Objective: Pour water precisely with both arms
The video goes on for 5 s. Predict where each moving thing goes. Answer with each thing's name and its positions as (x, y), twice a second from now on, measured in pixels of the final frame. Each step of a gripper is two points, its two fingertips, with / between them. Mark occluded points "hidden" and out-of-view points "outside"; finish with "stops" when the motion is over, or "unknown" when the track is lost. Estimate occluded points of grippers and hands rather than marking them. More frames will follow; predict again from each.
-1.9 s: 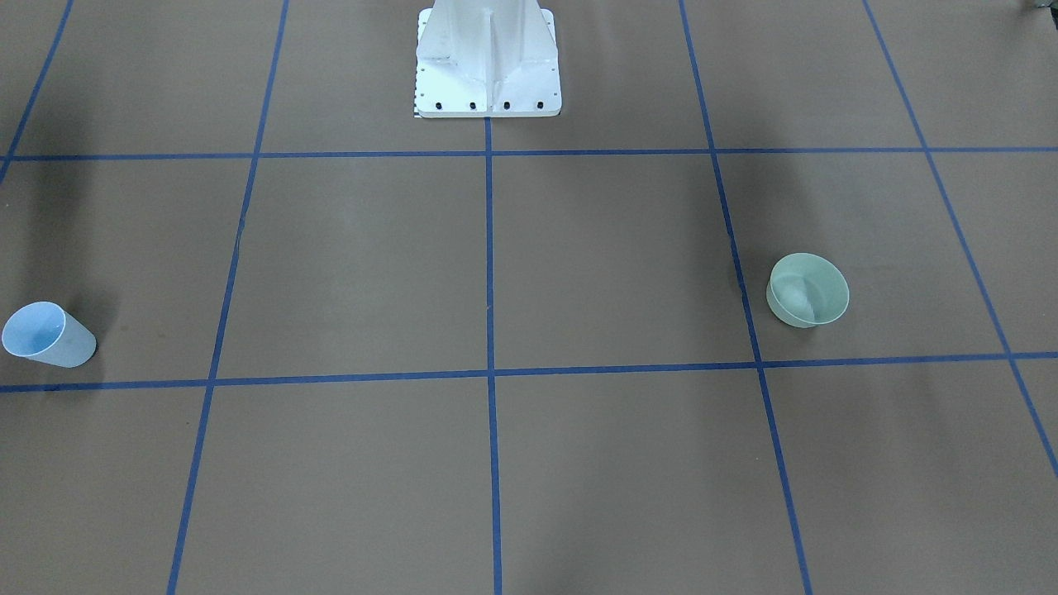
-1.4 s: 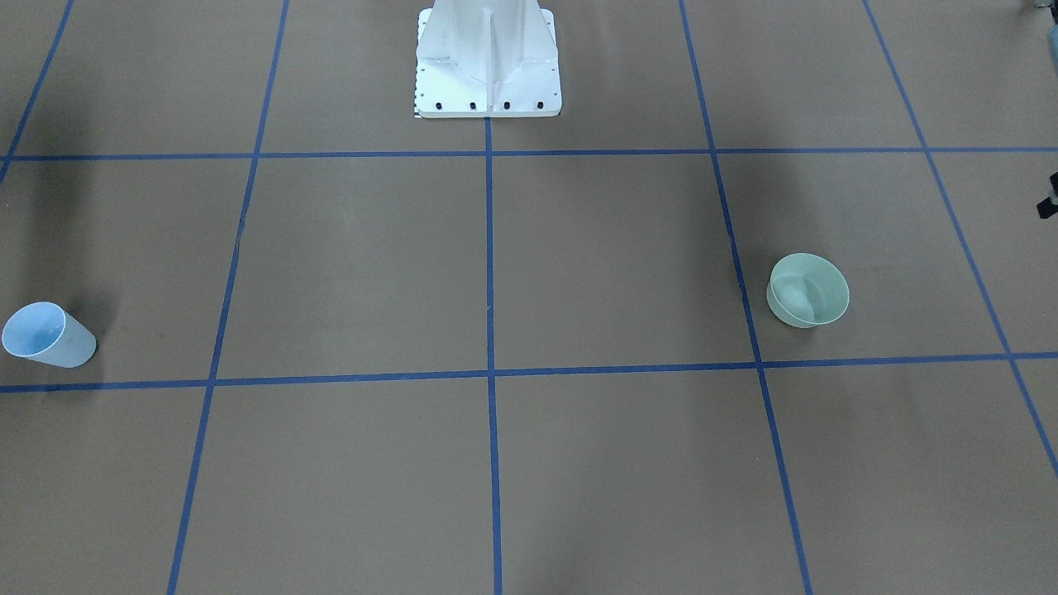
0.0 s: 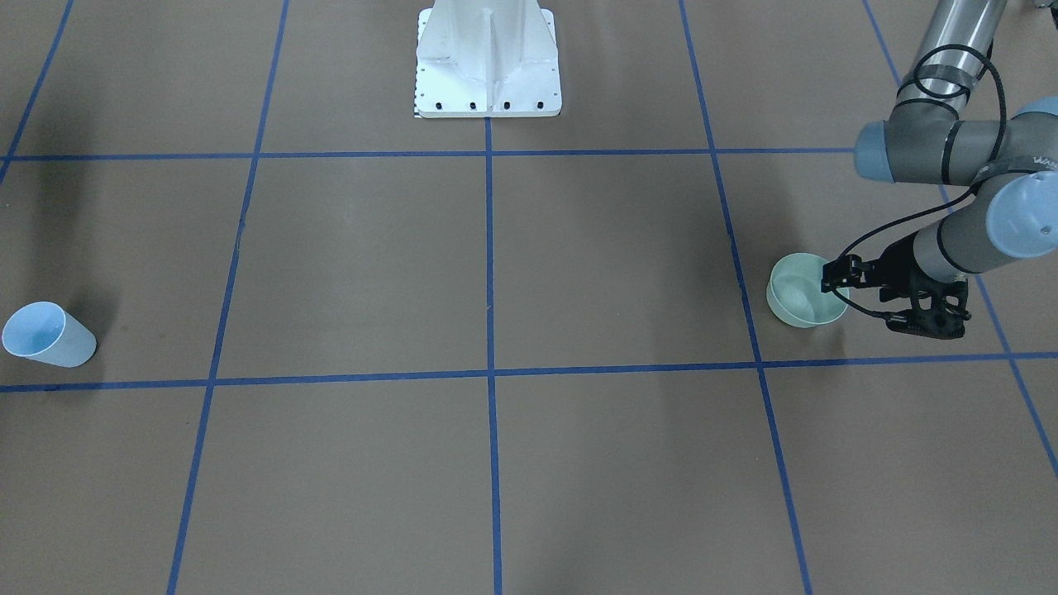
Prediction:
pale green bowl: (807, 291) (783, 291) (760, 291) (736, 291) (649, 283) (560, 274) (491, 269) stops
robot's left gripper: (877, 298)/(823, 288) (854, 306)/(816, 297) (801, 299)/(800, 298) (691, 296)/(689, 296) (562, 274)/(560, 274) (531, 276)/(529, 275) (523, 270)/(521, 270) (535, 274)/(511, 272) (549, 261)/(490, 254) (553, 255)/(492, 248) (562, 259)/(501, 253)
robot's right gripper: outside outside outside outside outside outside outside outside outside outside (34, 276)/outside

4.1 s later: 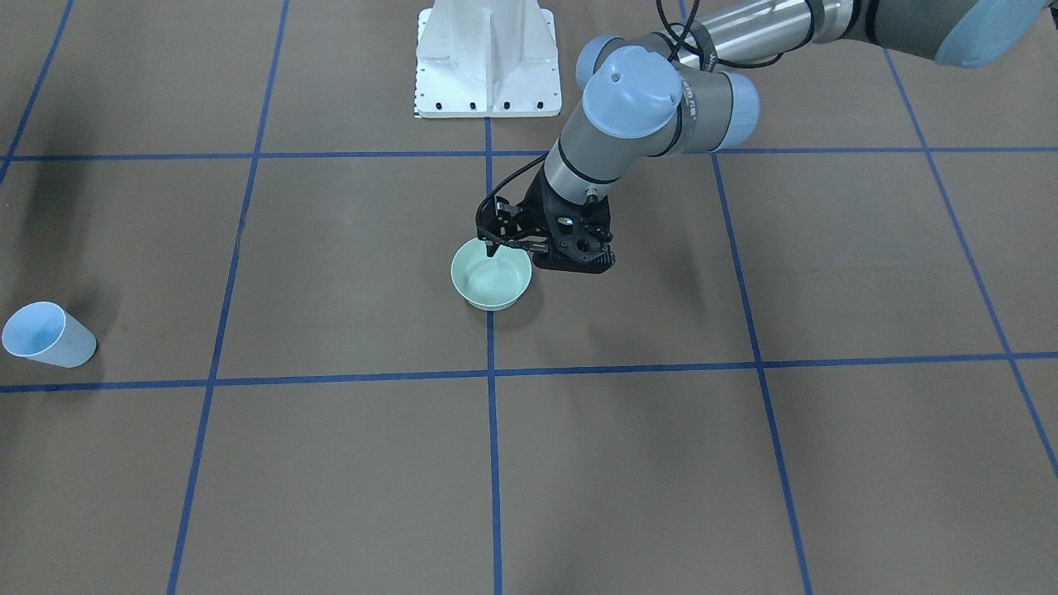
light blue cup: (48, 334) (48, 334) (48, 334) (48, 334) (48, 334) (48, 334) (48, 334) (50, 333) (55, 332) (78, 329) (146, 308)
robot's left gripper: (550, 258)/(490, 251) (555, 256)/(495, 249) (563, 259)/(502, 254) (565, 259)/(505, 253) (566, 259)/(505, 253) (566, 258)/(505, 253) (567, 258)/(506, 254) (569, 259)/(509, 254) (570, 259)/(510, 255) (571, 259)/(511, 255) (654, 275)/(596, 273)
robot's right gripper: outside (15, 283)/outside (33, 274)/outside (35, 282)/outside (42, 282)/outside (58, 286)/outside (65, 305)/outside (84, 317)/(19, 351) (90, 324)/(33, 354) (105, 327)/(57, 354) (163, 307)/(110, 335)

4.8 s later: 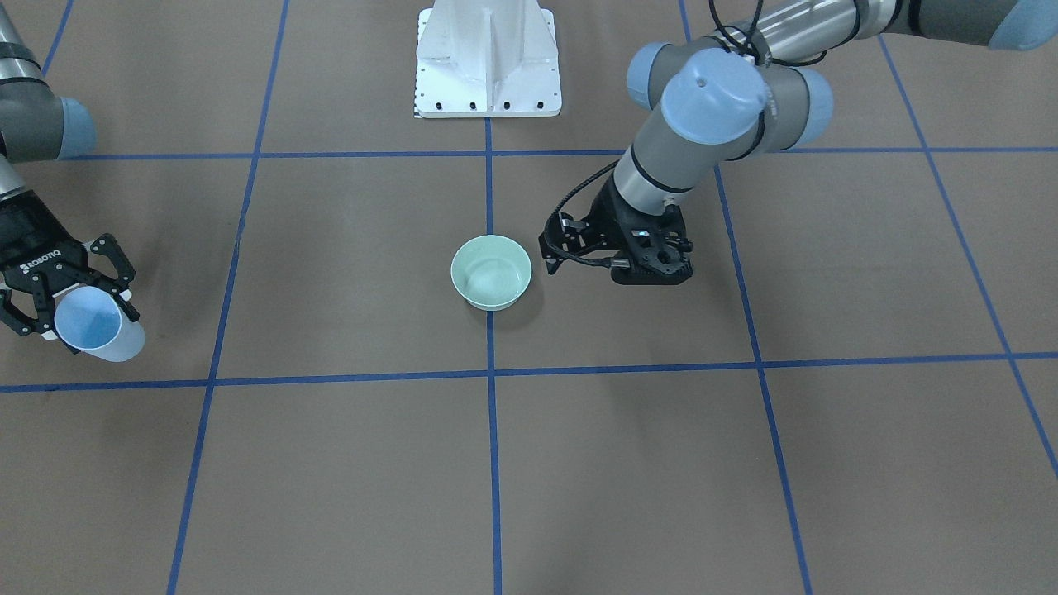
light blue cup: (99, 324) (221, 283) (343, 242) (437, 214) (446, 224) (454, 234) (459, 242) (452, 243) (445, 244) (445, 240) (446, 236)
robot's left gripper: (606, 269)/(546, 266) (735, 284)/(679, 279) (792, 303)/(735, 296) (825, 312)/(768, 304) (829, 312)/(772, 305) (829, 313)/(773, 306) (833, 314)/(777, 307) stops
robot's right gripper: (133, 320)/(81, 348) (249, 292)/(198, 318) (401, 243)/(354, 262) (462, 220)/(423, 232) (478, 222)/(447, 236) (474, 231)/(450, 246) (475, 240)/(456, 258) (465, 242)/(451, 261) (451, 241)/(440, 262) (446, 240)/(437, 261) (457, 240)/(437, 256)

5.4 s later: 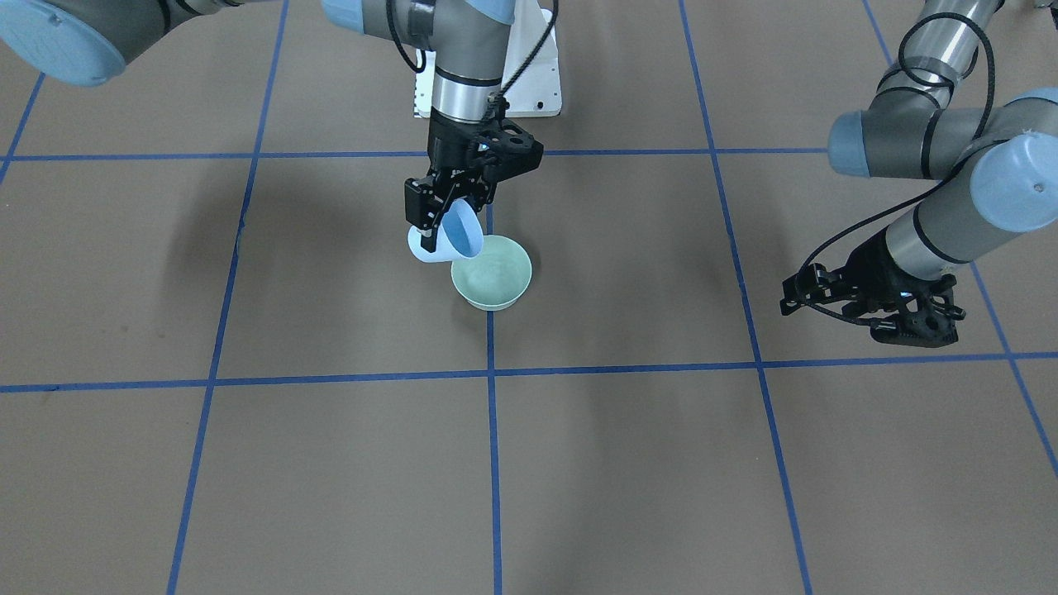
light blue cup: (446, 233) (360, 251) (254, 268) (137, 283) (70, 293) stops
robot's left gripper: (840, 316)/(783, 309) (834, 317)/(777, 310) (828, 318)/(771, 312) (826, 318)/(768, 312) (825, 318)/(767, 311) (793, 317)/(735, 314) (718, 305)/(661, 304) (651, 288)/(594, 289) (609, 273)/(552, 274) (577, 254)/(522, 253) (549, 260)/(498, 259)
robot's right gripper: (462, 236)/(428, 250) (382, 260)/(334, 276) (213, 277)/(161, 294) (127, 282)/(78, 298) (90, 299)/(41, 313) (90, 303)/(41, 316) (101, 294)/(37, 312) (104, 288)/(42, 308) (73, 282)/(11, 305) (20, 286)/outside outside

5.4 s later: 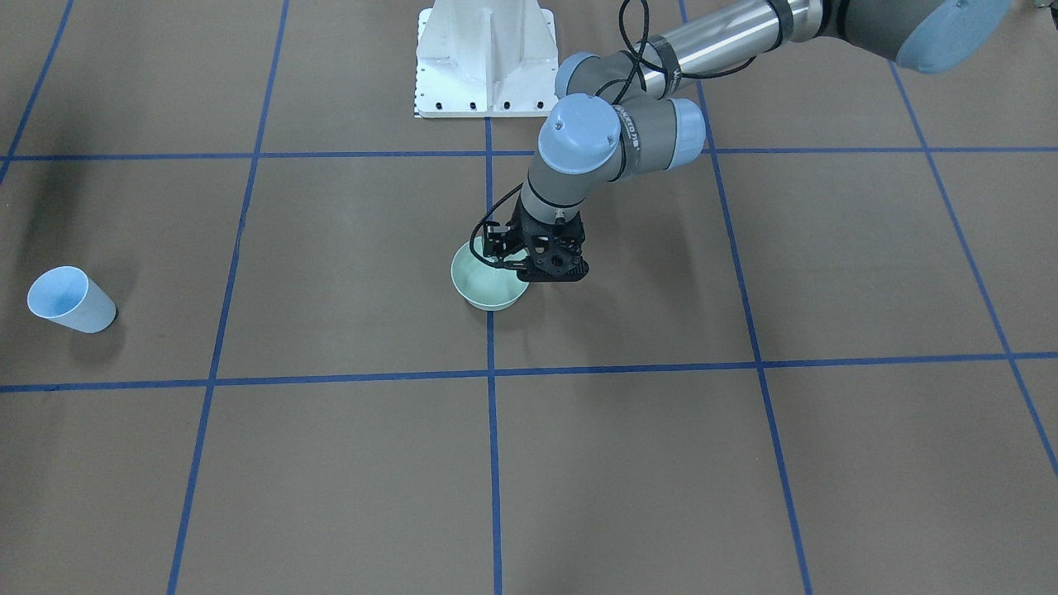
pale green bowl: (491, 273) (523, 264) (556, 255) (672, 249) (809, 245) (837, 248) (849, 253) (860, 256) stops
robot's left gripper: (536, 265)/(502, 264) (519, 266)/(518, 266) (587, 255)/(586, 255) (755, 232)/(753, 232) (851, 246)/(850, 246) (886, 253)/(884, 253) (891, 256)/(889, 256) (921, 261)/(883, 256) (1045, 258)/(984, 246) outside outside

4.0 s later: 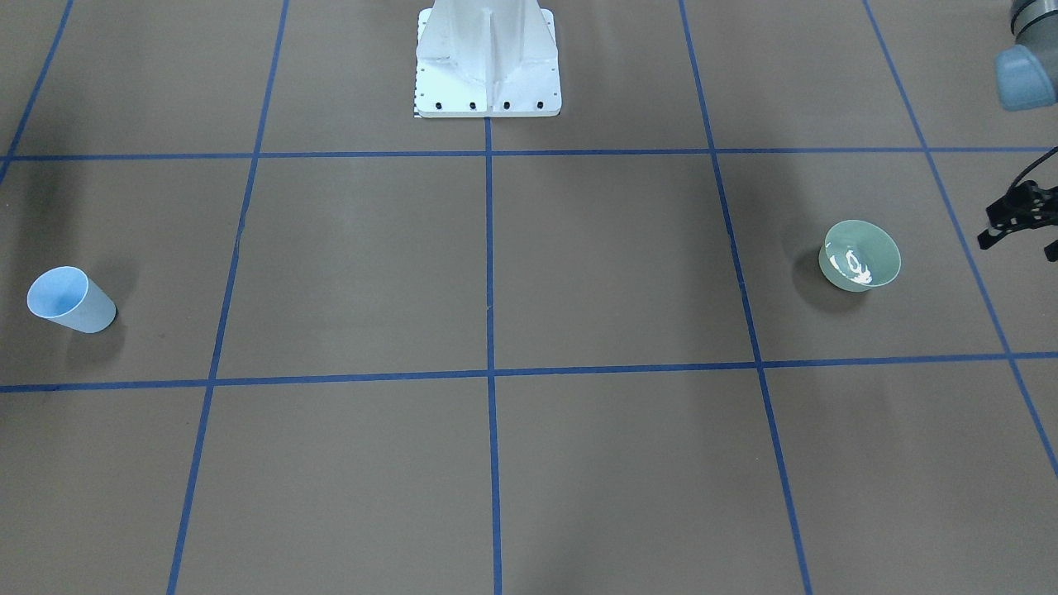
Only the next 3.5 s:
robot's left gripper: (1040, 258)/(979, 246) outside outside stops

